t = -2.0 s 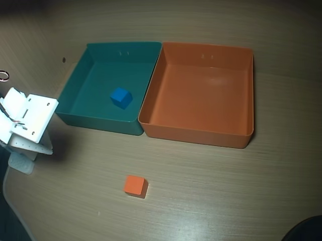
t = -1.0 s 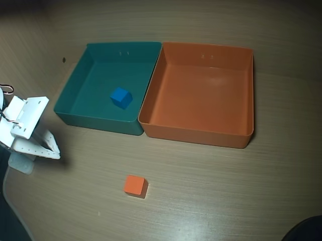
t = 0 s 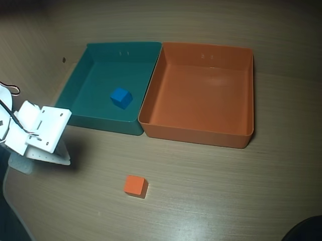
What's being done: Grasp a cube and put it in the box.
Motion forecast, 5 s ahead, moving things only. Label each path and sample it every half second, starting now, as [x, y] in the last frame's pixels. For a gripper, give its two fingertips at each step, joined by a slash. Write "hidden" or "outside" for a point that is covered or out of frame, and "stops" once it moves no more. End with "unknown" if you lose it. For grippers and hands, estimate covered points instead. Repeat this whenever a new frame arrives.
gripper: [74, 164]/[74, 164] [95, 173]/[95, 173] [123, 175]/[123, 175] [127, 178]/[127, 178] [119, 177]/[119, 177] [137, 186]/[137, 186] [132, 199]/[132, 199] [123, 195]/[123, 195] [123, 195]/[123, 195] [124, 196]/[131, 169] [120, 193]/[134, 143]

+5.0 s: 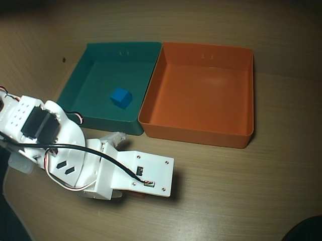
orange cube: [136, 186] hidden hidden hidden hidden hidden [146, 191] [156, 155] [166, 105] [174, 73] [188, 96]
gripper: [120, 193]/[134, 143] [135, 200]/[147, 151] [138, 204]/[149, 157] [140, 205]/[149, 166] [142, 206]/[146, 190] [142, 206]/[146, 190] [151, 203]/[156, 184] [167, 160]/[169, 141] [178, 105]/[175, 89] [190, 83]/[184, 71] [197, 98]/[190, 87]

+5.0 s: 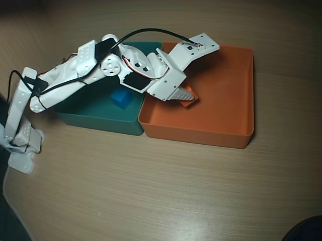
orange cube: [188, 96] [190, 100] [189, 97] [195, 105] stops
gripper: [197, 98]/[190, 87] [198, 99]/[191, 88] [197, 97]/[190, 86] [194, 97]/[178, 70] [193, 96]/[176, 68] [196, 97]/[181, 73] [197, 98]/[197, 98] [197, 98]/[197, 98] [191, 92]/[191, 92] [150, 104]/[150, 104] [125, 168]/[125, 168]

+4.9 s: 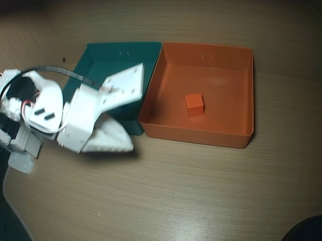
gripper: [131, 158]/[131, 158] [102, 180]/[102, 180] [93, 179]/[93, 179] stops

